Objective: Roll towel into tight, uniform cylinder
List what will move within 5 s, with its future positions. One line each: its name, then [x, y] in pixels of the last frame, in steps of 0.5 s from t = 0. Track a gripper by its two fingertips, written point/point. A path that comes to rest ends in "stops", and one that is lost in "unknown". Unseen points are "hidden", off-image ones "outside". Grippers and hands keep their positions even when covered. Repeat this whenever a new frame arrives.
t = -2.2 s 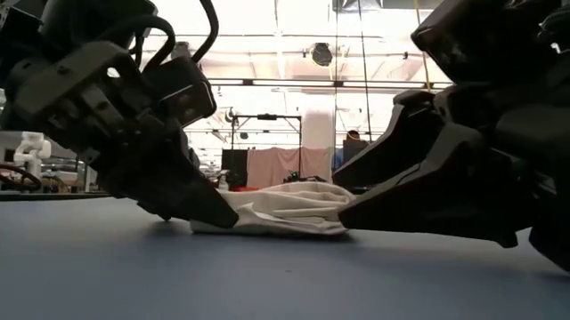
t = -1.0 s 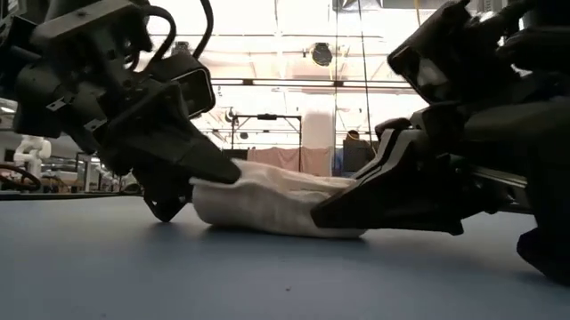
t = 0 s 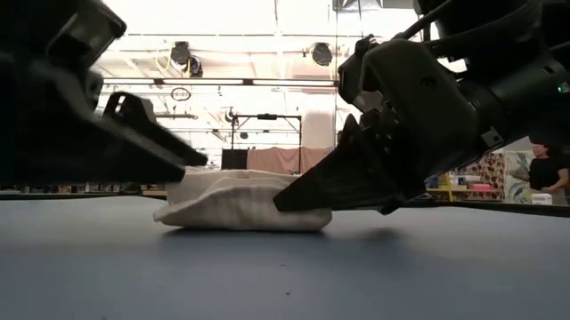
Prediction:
cream striped towel: [245, 201] [245, 201] [248, 202] [248, 193] [259, 183] [271, 174] [272, 175] [266, 182] [260, 189] stops
robot's left gripper: [205, 154]/[179, 163] [211, 191]/[183, 212] [214, 200]/[213, 202] [206, 182]/[205, 179] [220, 100]/[220, 95] [223, 133]/[223, 128] [225, 147]/[225, 143] [219, 167]/[219, 163] [218, 188]/[220, 178] [226, 195]/[229, 178] [217, 194]/[219, 159]
robot's right gripper: [273, 208]/[274, 208] [270, 209]/[270, 209] [271, 212]/[271, 212] [274, 209]/[276, 216] [342, 122]/[328, 121] [371, 115]/[345, 100] [318, 155]/[310, 135] [301, 213]/[298, 190] [295, 226]/[298, 211] [297, 224]/[298, 221] [303, 240]/[304, 239]

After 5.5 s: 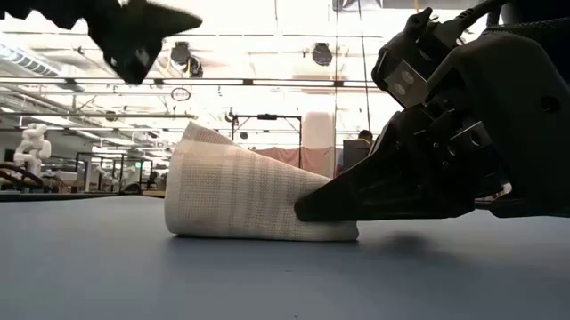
cream striped towel: [256, 190] [256, 198] [258, 204] [259, 207] [259, 209] [262, 209] [271, 209] [281, 209] [288, 209] [283, 211] [280, 210]
robot's left gripper: [203, 23]/outside [238, 119]/[213, 93] [249, 141]/[234, 138] [243, 186]/[235, 200] [233, 223]/[230, 228] [220, 246]/[220, 245] [228, 252]/[229, 247] [238, 254]/[240, 249] [236, 254]/[239, 248] [230, 251]/[234, 241] [214, 184]/[212, 156]
robot's right gripper: [304, 244]/[305, 242] [300, 240]/[302, 240] [300, 240]/[302, 239] [300, 240]/[302, 239] [300, 239]/[301, 238] [299, 229]/[298, 221] [344, 180]/[321, 154] [325, 178]/[310, 162] [319, 215]/[310, 200] [312, 245]/[308, 231] [319, 258]/[315, 248]

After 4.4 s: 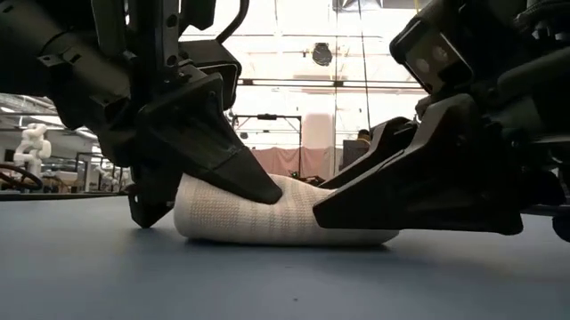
cream striped towel: [284, 212] [280, 211] [279, 207] [278, 211] [278, 213] [283, 214] [293, 211] [301, 204] [297, 206] stops
robot's left gripper: [230, 252]/[233, 246] [221, 218]/[226, 186] [224, 110]/[211, 86] [243, 154]/[239, 151] [239, 196]/[235, 218] [239, 224]/[242, 236] [231, 250]/[232, 254] [231, 245]/[236, 235] [227, 250]/[233, 237] [219, 258]/[223, 246] [217, 260]/[221, 249]
robot's right gripper: [308, 233]/[304, 220] [318, 257]/[315, 246] [315, 254]/[313, 248] [311, 254]/[309, 250] [311, 255]/[309, 250] [309, 250]/[307, 246] [346, 183]/[329, 157] [345, 181]/[322, 161] [325, 215]/[315, 194] [317, 236]/[307, 213] [310, 213]/[303, 193]

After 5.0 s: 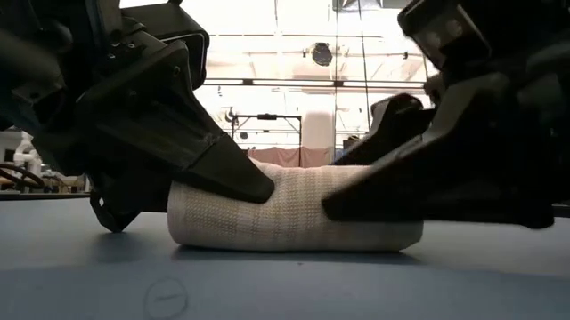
cream striped towel: [295, 208] [295, 208] [294, 210] [281, 211] [272, 208] [265, 203] [261, 200] [251, 199] [252, 203] [255, 207] [253, 208]
robot's left gripper: [217, 260]/[221, 249] [216, 261]/[219, 251] [217, 259]/[221, 248] [213, 234]/[217, 200] [189, 73]/[152, 4] [217, 119]/[183, 99] [226, 177]/[190, 183] [187, 228]/[183, 228] [186, 238]/[181, 232] [191, 242]/[187, 236] [191, 243]/[187, 237]
robot's right gripper: [310, 213]/[303, 193] [319, 196]/[304, 181] [317, 221]/[307, 209] [318, 273]/[314, 264] [311, 271]/[308, 267] [299, 264]/[297, 268] [293, 255]/[291, 264] [300, 213]/[296, 225] [348, 121]/[314, 106] [311, 211]/[293, 173] [292, 229]/[285, 200]

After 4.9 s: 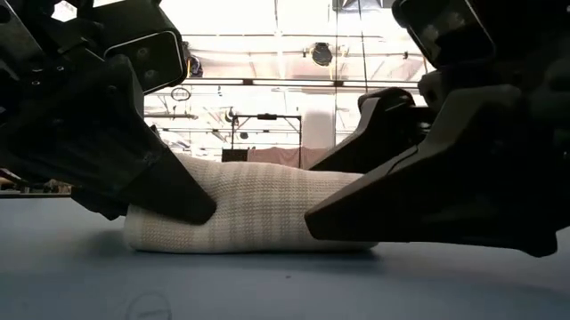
cream striped towel: [253, 208] [254, 206] [252, 204] [250, 201] [250, 204] [250, 208] [256, 209] [273, 206] [289, 209] stops
robot's left gripper: [191, 243]/[187, 237] [198, 235]/[197, 225] [171, 113]/[153, 82] [200, 124]/[168, 93] [215, 127]/[192, 110] [211, 180]/[195, 176] [206, 220]/[196, 218] [201, 246]/[195, 244] [206, 272]/[202, 266] [206, 275]/[202, 269] [211, 269]/[203, 255]
robot's right gripper: [294, 229]/[285, 197] [291, 244]/[288, 225] [294, 251]/[292, 238] [292, 250]/[290, 237] [293, 252]/[291, 239] [293, 253]/[291, 240] [294, 253]/[291, 235] [302, 218]/[296, 186] [333, 180]/[303, 152] [305, 220]/[295, 188] [293, 246]/[292, 225]

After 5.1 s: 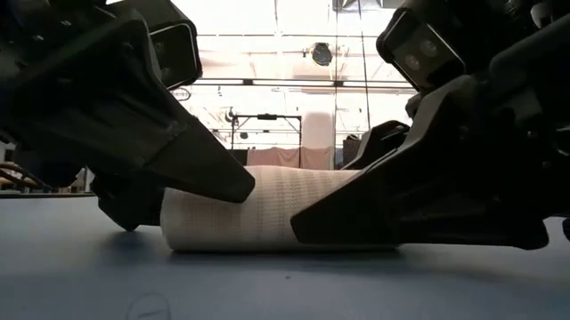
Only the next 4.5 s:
cream striped towel: [285, 210] [285, 207] [284, 205] [284, 208] [288, 205] [298, 202] [308, 204] [307, 206] [298, 205] [289, 201]
robot's left gripper: [212, 269]/[203, 252] [211, 137]/[185, 110] [226, 138]/[205, 118] [234, 172]/[221, 174] [230, 209]/[225, 217] [235, 249]/[235, 249] [232, 260]/[240, 247] [229, 263]/[240, 248] [230, 254]/[234, 246] [214, 141]/[197, 132]
robot's right gripper: [295, 258]/[294, 236] [300, 267]/[298, 247] [293, 267]/[294, 250] [293, 268]/[294, 251] [295, 268]/[295, 247] [309, 216]/[302, 174] [314, 174]/[310, 150] [314, 209]/[314, 185] [287, 248]/[298, 221] [287, 265]/[298, 240]

